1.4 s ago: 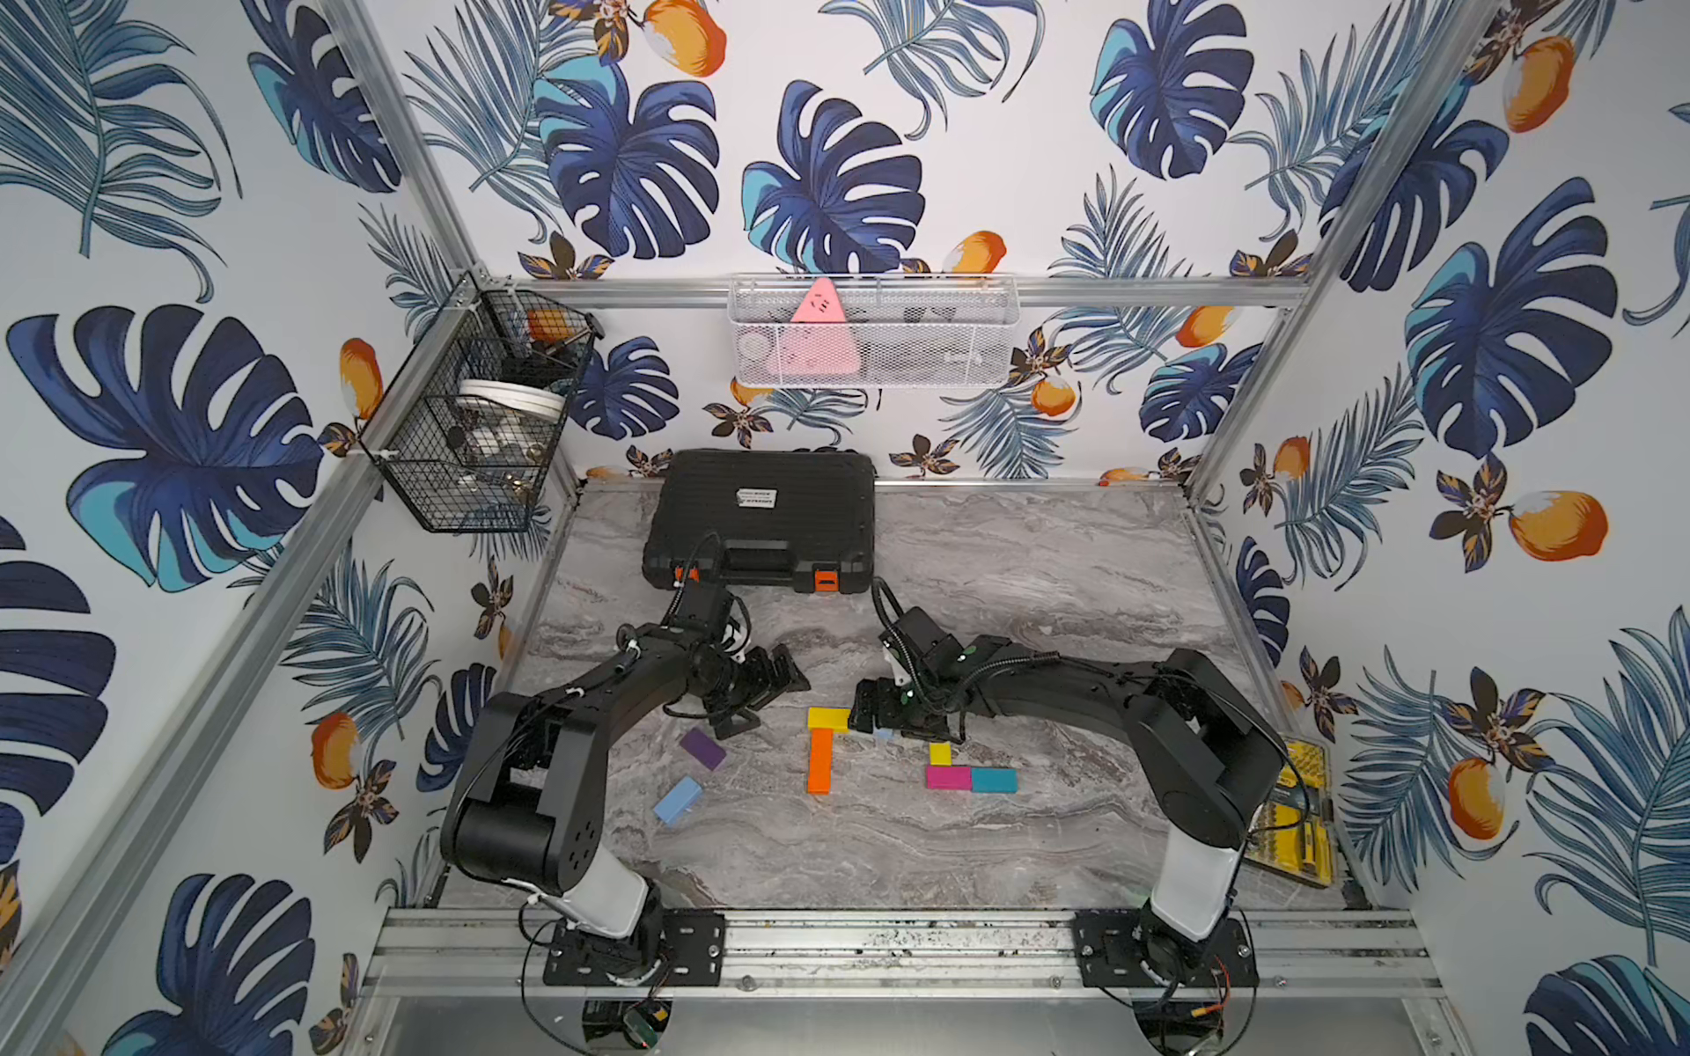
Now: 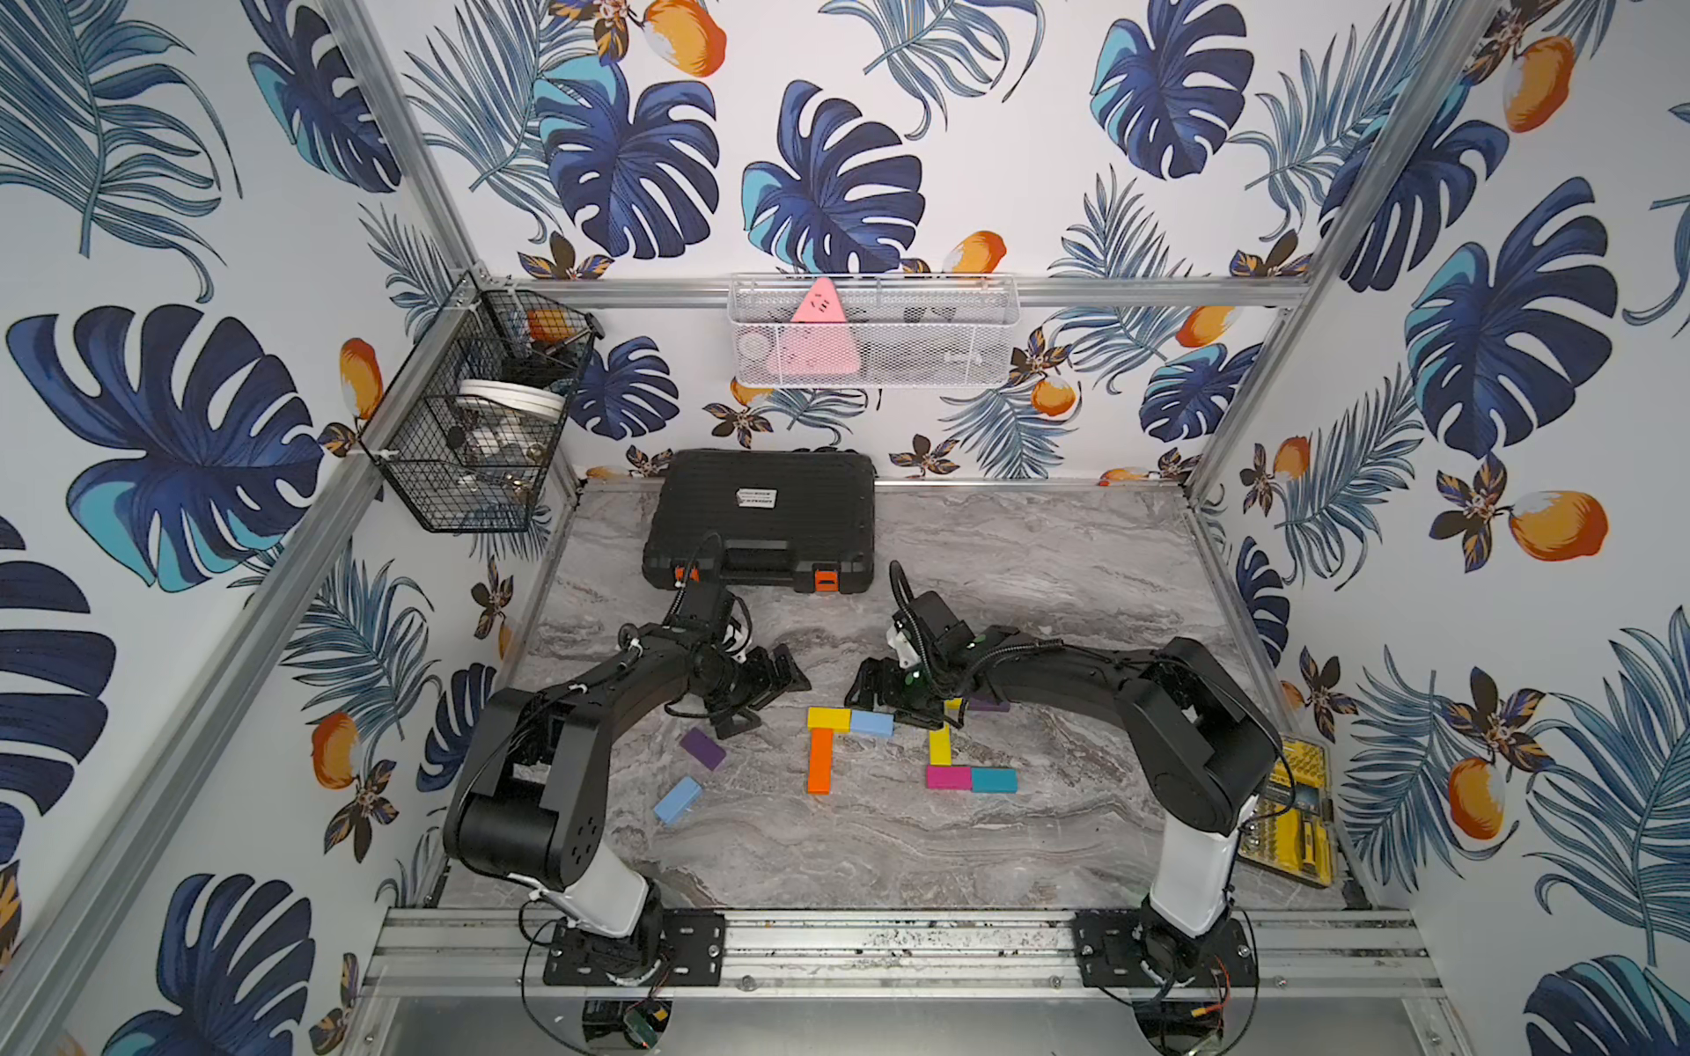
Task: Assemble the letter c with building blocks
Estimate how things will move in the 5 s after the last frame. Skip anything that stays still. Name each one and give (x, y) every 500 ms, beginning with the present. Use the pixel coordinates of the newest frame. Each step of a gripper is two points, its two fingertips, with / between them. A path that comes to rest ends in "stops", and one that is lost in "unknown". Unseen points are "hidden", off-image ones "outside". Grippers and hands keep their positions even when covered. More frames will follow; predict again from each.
right gripper: (882, 713)/(845, 705) (877, 732)/(848, 713) (872, 751)/(851, 721) (869, 763)/(853, 726) (870, 762)/(854, 725) (871, 761)/(855, 724) (871, 759)/(855, 722) (870, 757)/(855, 720) (869, 754)/(855, 717) (859, 760)/(848, 729) (833, 778)/(830, 763)

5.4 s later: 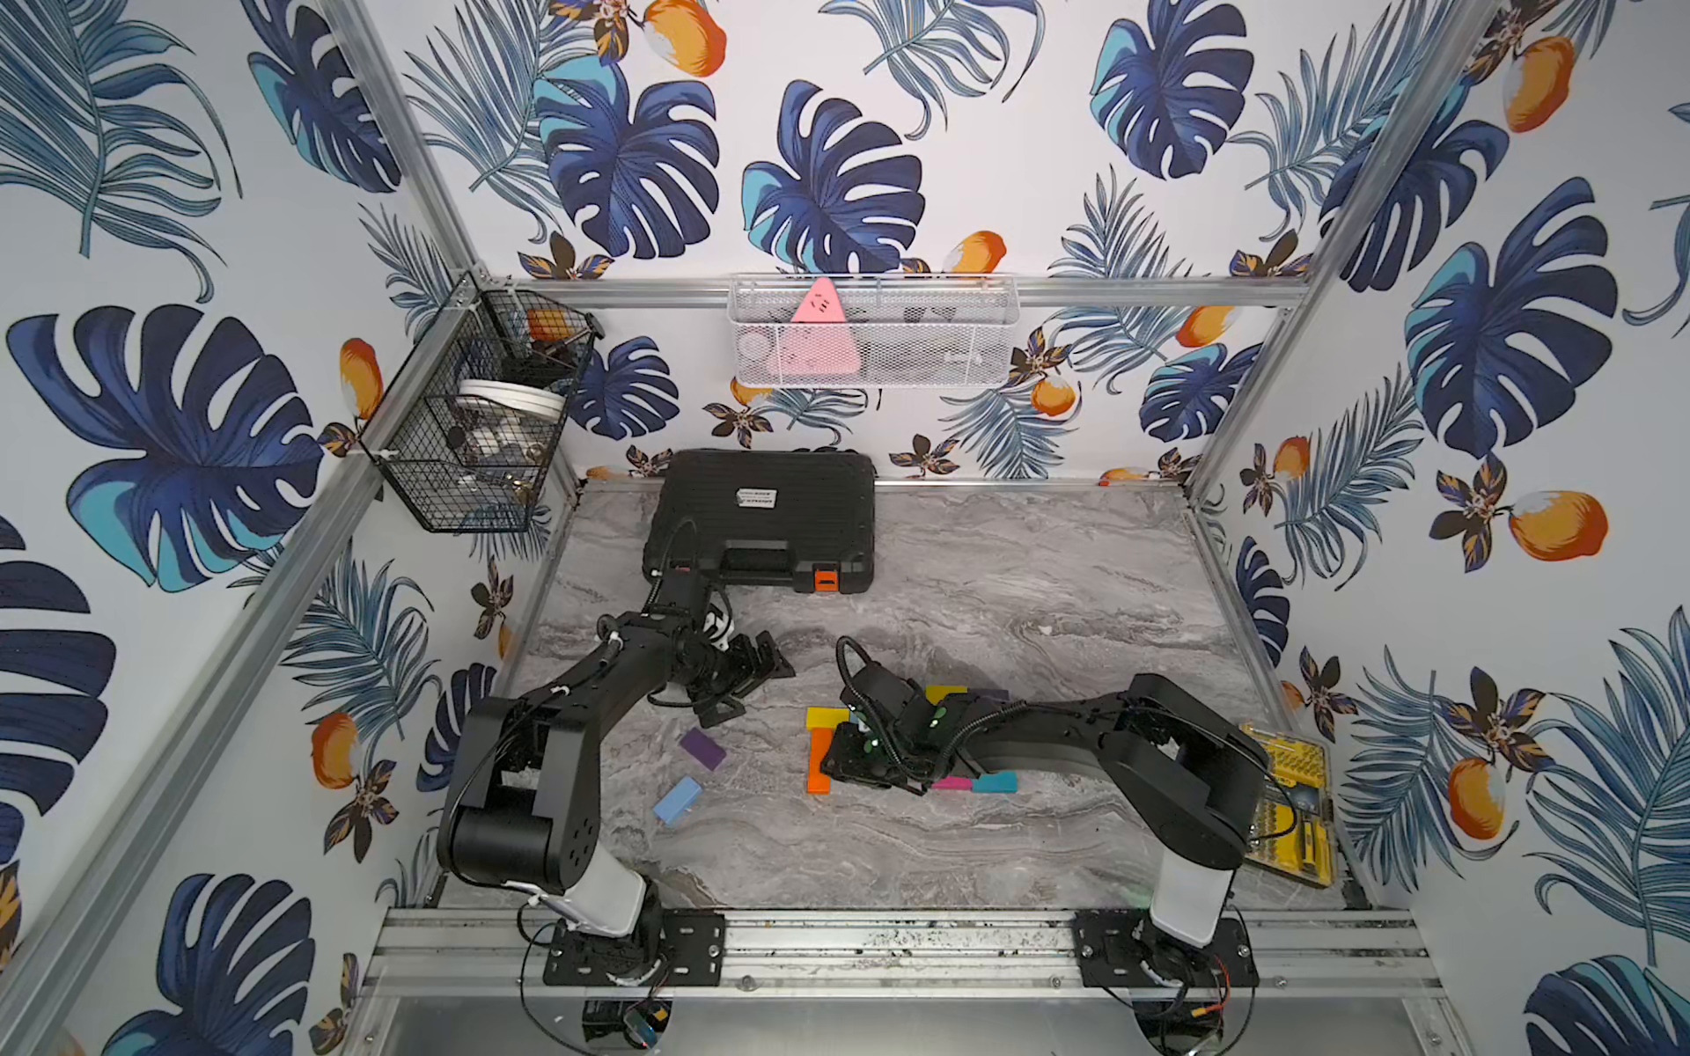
purple block: (702, 747) (702, 747) (702, 747) (702, 747) (702, 747) (702, 747) hidden hidden (753, 755) (814, 821) (825, 831)
left gripper: (742, 710)/(792, 671) (742, 713)/(792, 673) (742, 713)/(792, 673) (706, 707)/(758, 662) (670, 701)/(724, 651) (640, 697)/(694, 641) (631, 697)/(679, 637) (622, 697)/(664, 633) (634, 697)/(673, 633) (688, 705)/(731, 650) (704, 710)/(751, 659)
right gripper: (829, 776)/(824, 763) (827, 774)/(821, 760) (821, 774)/(816, 760) (798, 773)/(787, 755) (774, 772)/(758, 749) (752, 773)/(730, 746) (737, 783)/(712, 754) (722, 793)/(694, 762) (767, 805)/(738, 770) (850, 869)/(814, 834) (856, 882)/(817, 846)

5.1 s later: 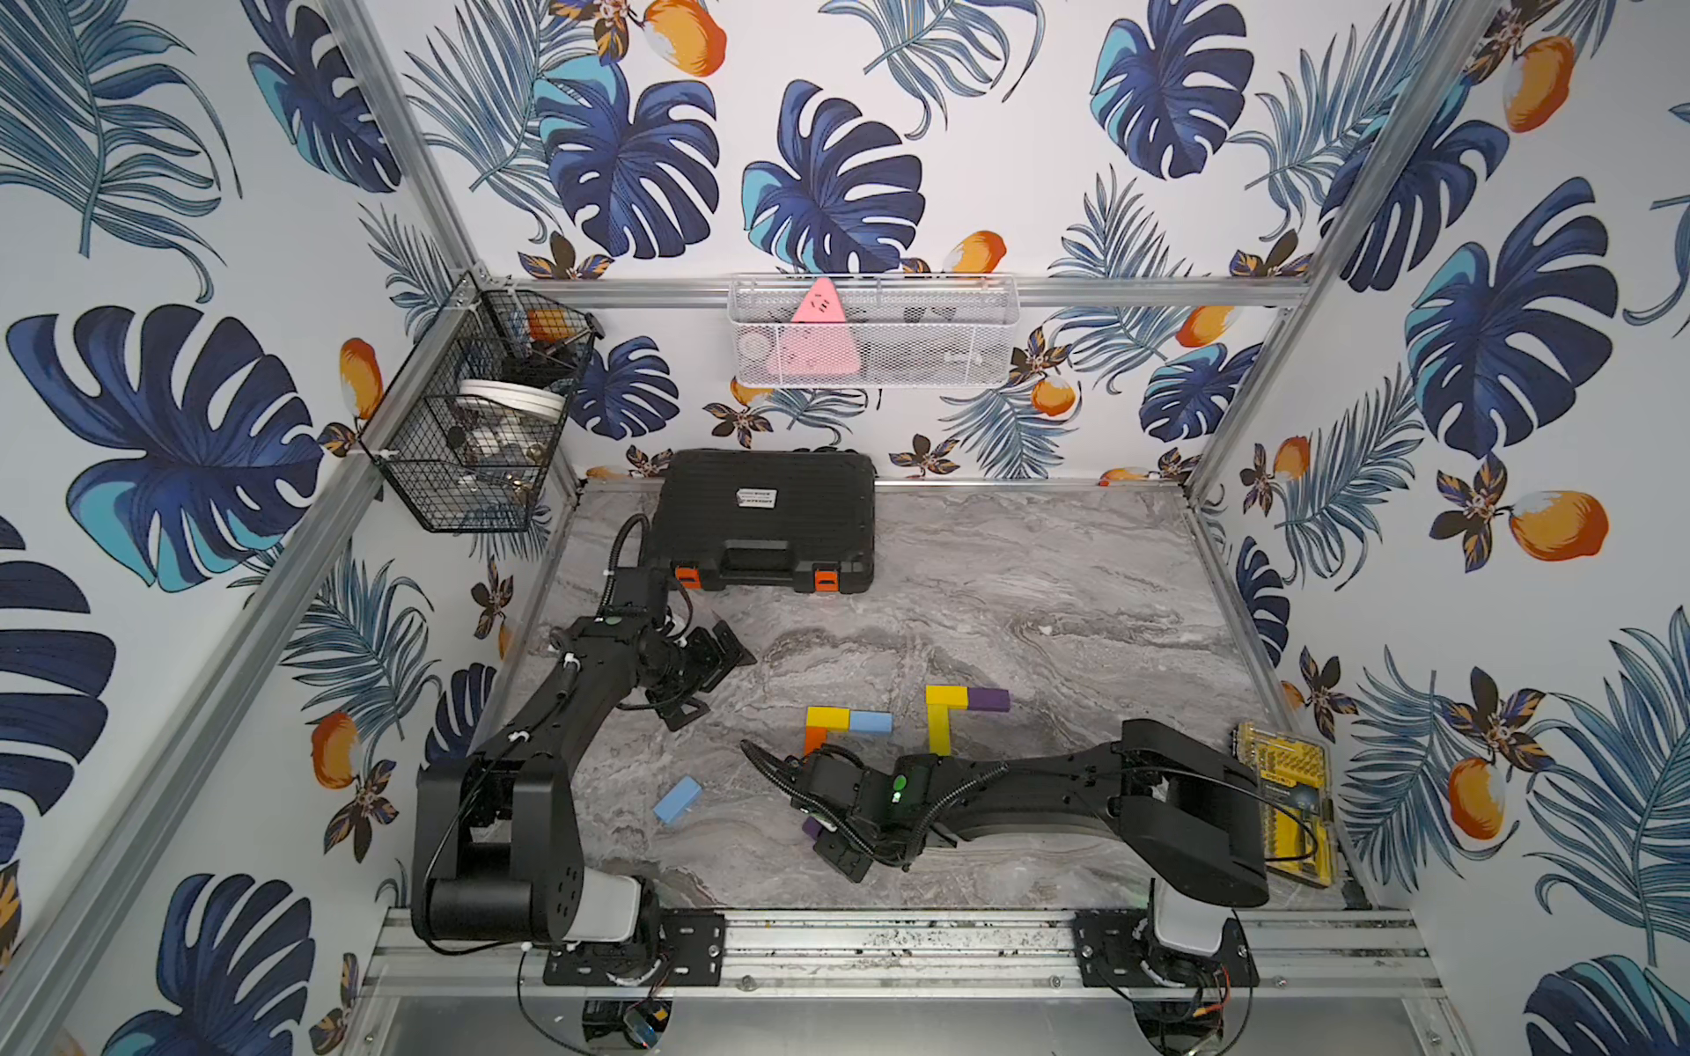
left gripper: (705, 710)/(753, 660) (707, 712)/(754, 662) (708, 714)/(755, 664) (708, 715)/(755, 665) (702, 716)/(751, 666) (683, 720)/(737, 667) (668, 753)/(725, 695) (664, 802)/(724, 736) (684, 793)/(745, 728) stops
right gripper: (853, 882)/(813, 845) (864, 882)/(825, 845) (864, 875)/(826, 838) (856, 869)/(818, 832) (848, 863)/(809, 825) (840, 856)/(802, 815) (835, 839)/(800, 799) (841, 819)/(811, 783) stops

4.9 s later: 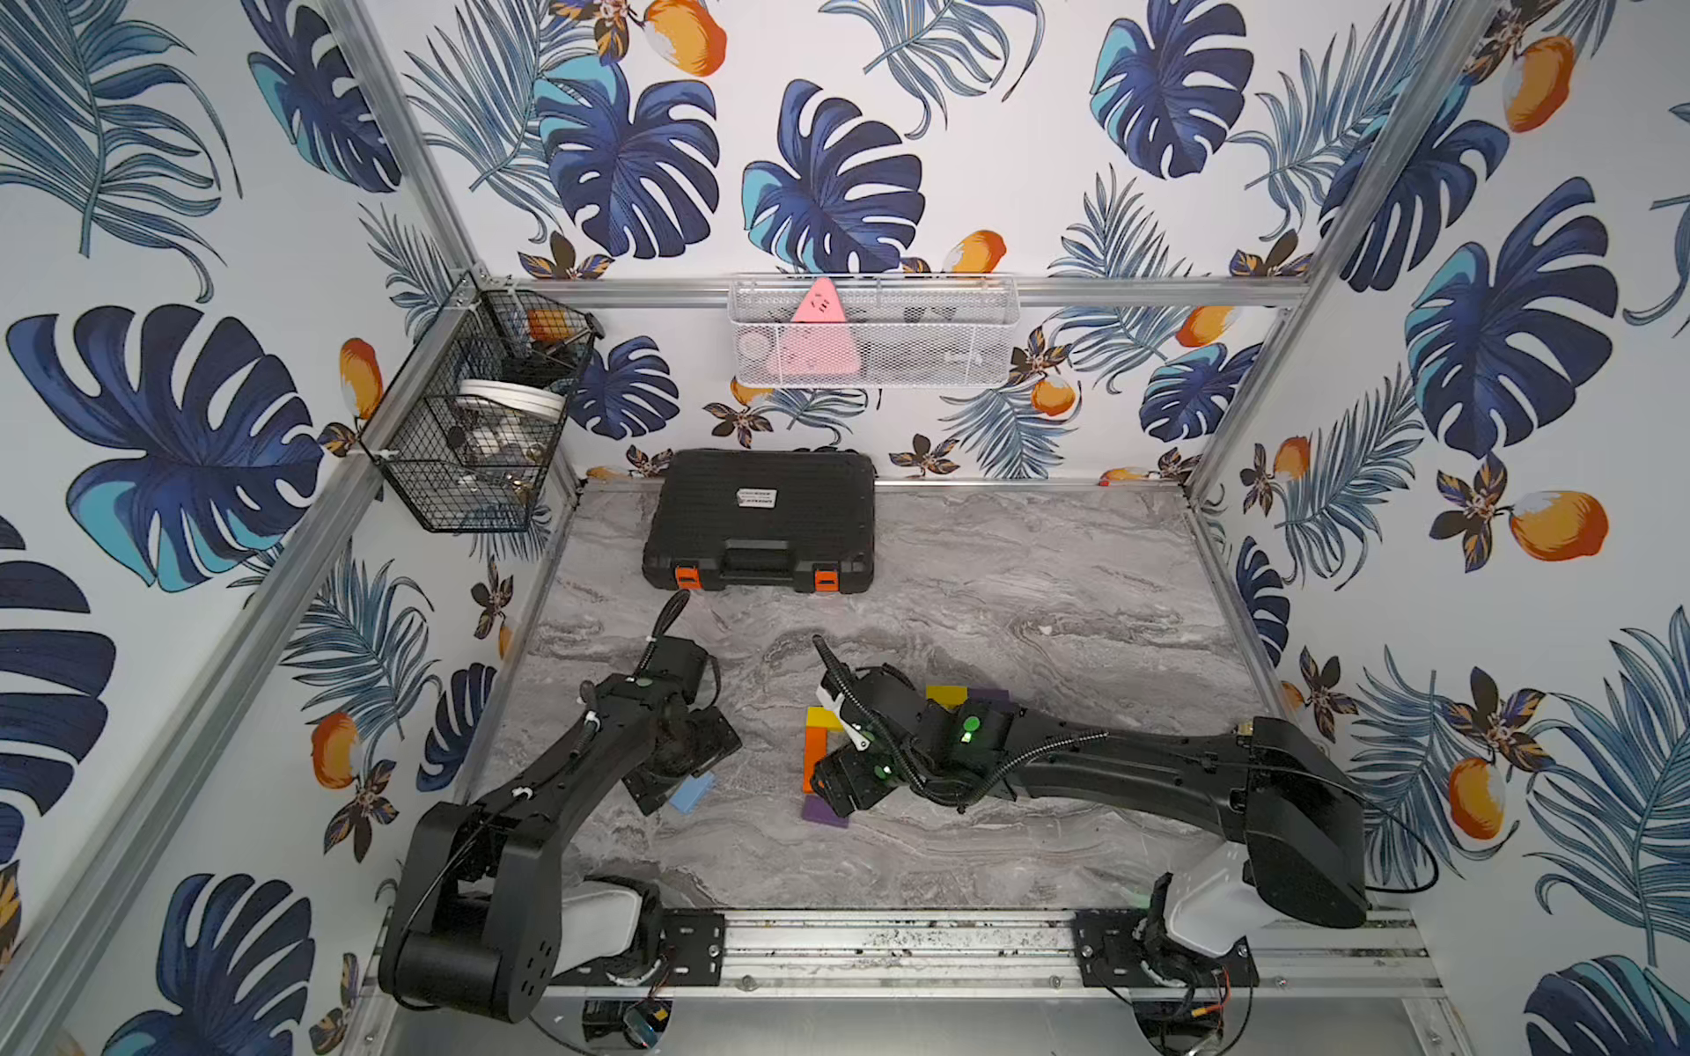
left gripper: (673, 797)/(739, 744) (684, 747)/(745, 692) (633, 705)/(676, 642) (629, 716)/(666, 652) (629, 718)/(667, 654) (644, 718)/(680, 656) (691, 722)/(732, 664) (715, 726)/(761, 674) (721, 734)/(768, 683) (723, 743)/(771, 693) (723, 749)/(771, 699)
right gripper: (840, 816)/(813, 781) (829, 821)/(800, 789) (757, 834)/(719, 807) (730, 853)/(691, 824) (723, 839)/(684, 812) (733, 829)/(694, 797) (836, 837)/(809, 803) (890, 852)/(871, 816) (877, 856)/(862, 818) stops

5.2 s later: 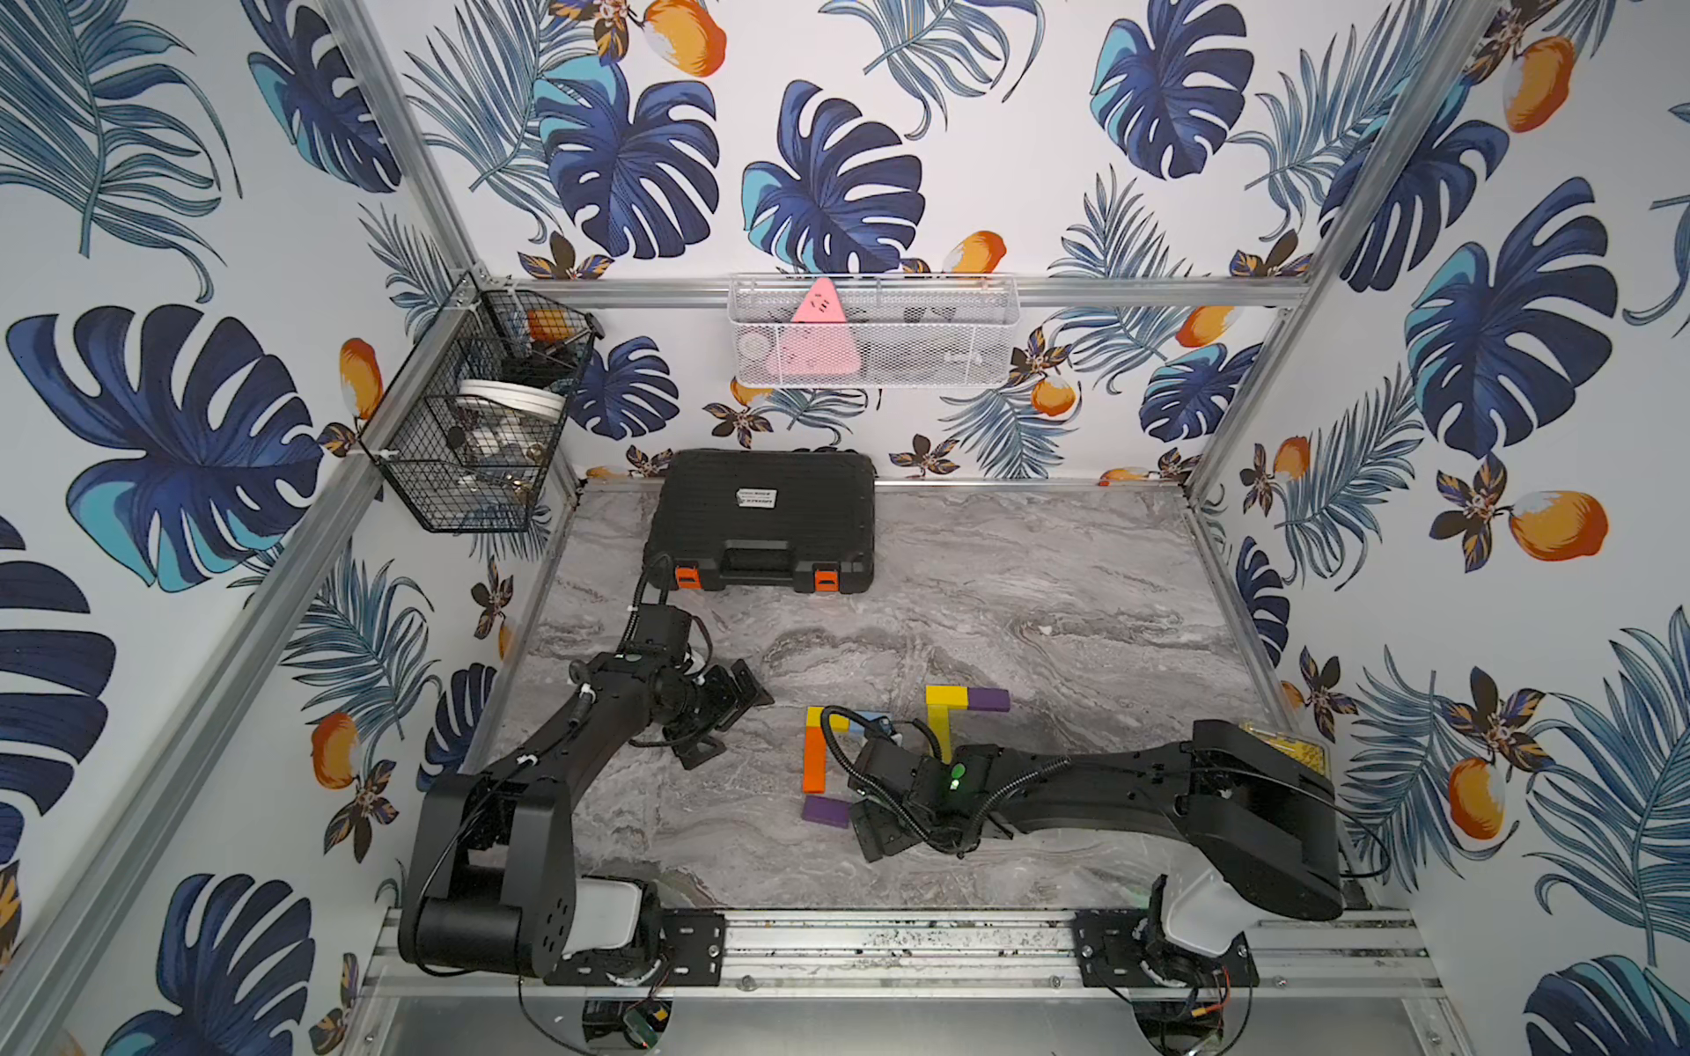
right gripper: (869, 861)/(853, 824) (861, 866)/(842, 829) (869, 861)/(848, 826) (859, 875)/(827, 831) (851, 879)/(815, 834) (847, 871)/(811, 829) (844, 862)/(810, 822) (844, 858)/(810, 819) (851, 860)/(819, 821) (854, 858)/(823, 820) (871, 862)/(839, 823)

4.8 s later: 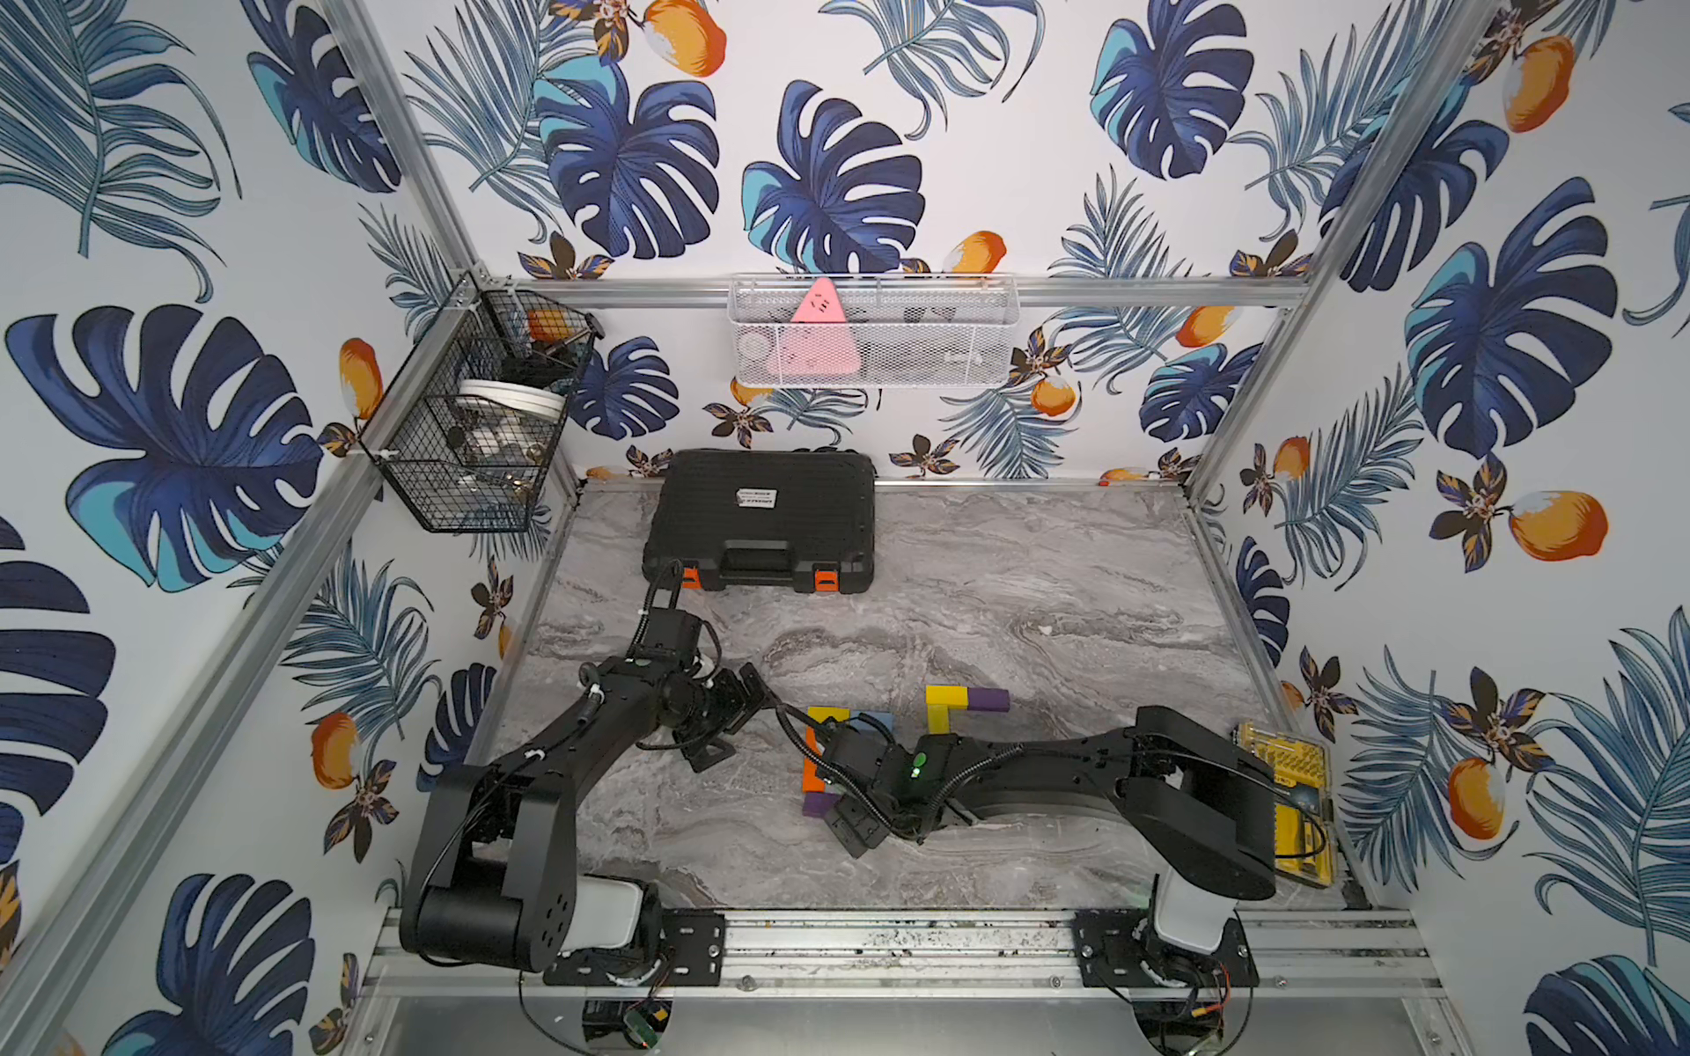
left gripper: (734, 752)/(779, 702) (739, 750)/(784, 702) (742, 750)/(787, 702) (742, 750)/(787, 705) (745, 755)/(790, 710) (774, 771)/(821, 726) stops
right gripper: (855, 855)/(824, 818) (895, 871)/(861, 829) (887, 869)/(855, 826) (877, 863)/(848, 821) (885, 855)/(855, 816) (914, 853)/(892, 803) (915, 847)/(897, 797) (910, 846)/(892, 796) (905, 839)/(888, 789) stops

